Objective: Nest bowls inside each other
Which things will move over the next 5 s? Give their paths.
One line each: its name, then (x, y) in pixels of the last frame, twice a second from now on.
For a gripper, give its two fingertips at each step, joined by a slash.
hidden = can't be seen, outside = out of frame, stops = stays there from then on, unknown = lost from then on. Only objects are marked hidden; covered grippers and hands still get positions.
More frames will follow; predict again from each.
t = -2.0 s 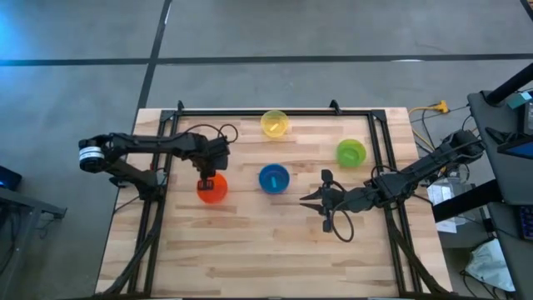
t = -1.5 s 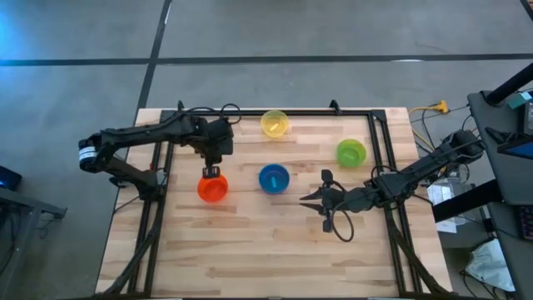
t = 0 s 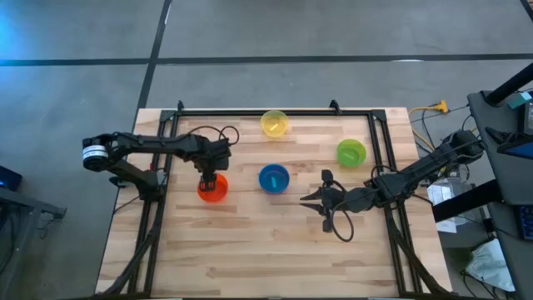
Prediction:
orange bowl: (212, 188) (212, 187) (215, 184) (221, 179) (242, 178) (253, 176) (263, 174) (274, 172) (276, 171) (275, 174) (275, 176)
robot's left gripper: (216, 169)/(215, 177) (216, 172)/(215, 175) (216, 173)/(216, 173) (223, 165)/(223, 165) (244, 164)/(244, 164) (264, 165)/(264, 165) (276, 166)/(276, 166) (274, 158)/(274, 158) (275, 158)/(275, 158) (276, 162)/(276, 162) (274, 164)/(274, 164)

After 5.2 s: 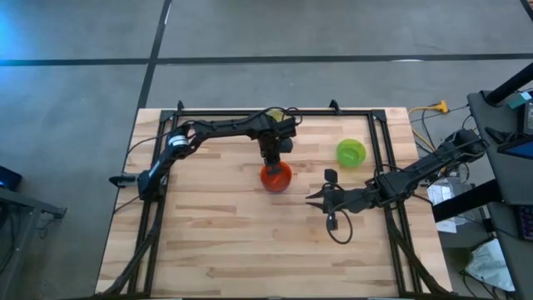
robot's left gripper: (275, 164)/(275, 164) (275, 163)/(275, 164) (275, 158)/(276, 165) (276, 151)/(277, 158) (274, 169)/(274, 170) (267, 176)/(267, 176) (254, 179)/(254, 179) (254, 177)/(254, 177) (242, 164)/(242, 164) (234, 157)/(234, 157) (224, 153)/(224, 153)
robot's right gripper: (305, 202)/(305, 199) (305, 202)/(305, 199) (306, 202)/(306, 199) (306, 202)/(306, 199) (309, 202)/(309, 199) (309, 202)/(309, 199) (307, 202)/(307, 199) (302, 190)/(302, 187) (283, 169)/(283, 165) (285, 137)/(284, 131) (278, 130)/(276, 125)

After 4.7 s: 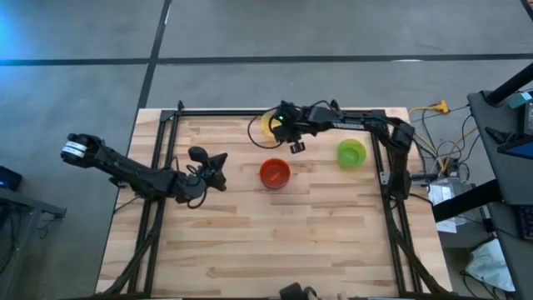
yellow bowl: (275, 124) (275, 124) (275, 124) (275, 124) (274, 123) (274, 123) (273, 130) (272, 138) (275, 149) (280, 161) (277, 164)
robot's right gripper: (284, 134)/(283, 128) (276, 131)/(274, 127) (281, 127)/(280, 124) (282, 132)/(281, 129) (281, 134)/(280, 131) (281, 131)/(281, 131) (285, 132)/(285, 132) (276, 146)/(276, 146) (281, 159)/(281, 159) (292, 172)/(292, 172) (285, 180)/(285, 180)

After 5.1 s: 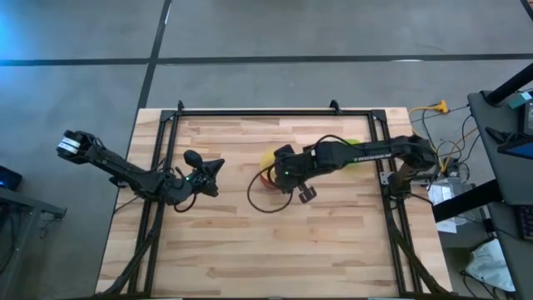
robot's right gripper: (284, 179)/(284, 179) (283, 180)/(283, 180) (284, 181)/(284, 181) (283, 183)/(283, 183) (282, 184)/(282, 184) (283, 183)/(282, 182) (282, 183)/(280, 179) (283, 182)/(282, 180) (284, 184)/(283, 183) (310, 172)/(310, 171) (338, 144)/(339, 143)

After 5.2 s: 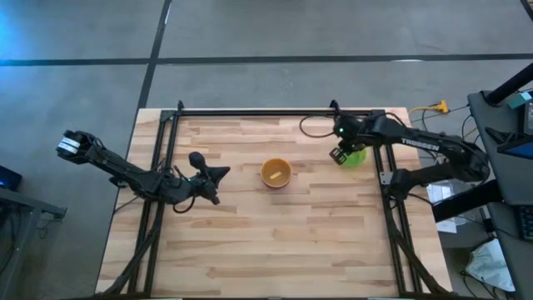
green bowl: (351, 153) (351, 154) (352, 154) (353, 154) (352, 147) (342, 141) (318, 144) (288, 160) (273, 169) stops
robot's right gripper: (340, 146)/(341, 145) (338, 155)/(342, 151) (341, 163)/(345, 159) (343, 164)/(344, 163) (341, 160)/(341, 160) (333, 151)/(333, 151) (318, 158)/(318, 158) (293, 176)/(293, 176) (279, 184)/(279, 184) (282, 183)/(282, 183) (284, 183)/(284, 183)

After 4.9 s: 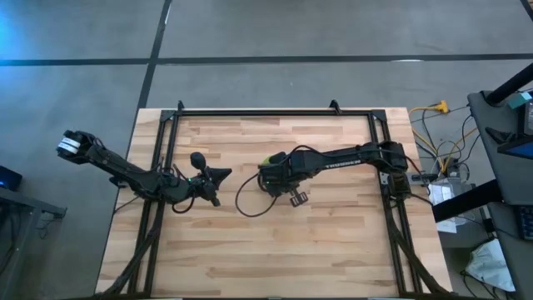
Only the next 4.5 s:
robot's left gripper: (231, 170)/(231, 170) (231, 170)/(231, 170) (231, 170)/(231, 170) (231, 170)/(231, 170) (234, 173)/(234, 173) (226, 168)/(226, 168) (189, 161)/(189, 161) (207, 180)/(207, 180) stops
robot's right gripper: (283, 183)/(283, 183) (284, 185)/(284, 185) (283, 188)/(283, 186) (287, 188)/(286, 184) (281, 202)/(280, 200) (309, 179)/(309, 179) (369, 161)/(369, 161) (343, 170)/(343, 170) stops

